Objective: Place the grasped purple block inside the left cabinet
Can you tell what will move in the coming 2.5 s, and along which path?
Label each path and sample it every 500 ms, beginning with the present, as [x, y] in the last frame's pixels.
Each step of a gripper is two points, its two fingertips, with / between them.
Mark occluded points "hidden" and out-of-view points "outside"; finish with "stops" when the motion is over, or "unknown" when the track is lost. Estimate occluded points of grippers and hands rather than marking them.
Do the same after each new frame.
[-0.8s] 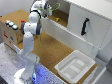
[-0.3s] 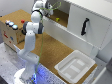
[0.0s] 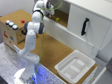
purple block: [50, 16] [51, 16] [52, 17] stops
gripper: [51, 15]/[49, 14] [53, 16]/[51, 15] [53, 16]/[51, 14] [53, 17]/[49, 15] [51, 18]/[47, 16] [49, 17]/[44, 15]

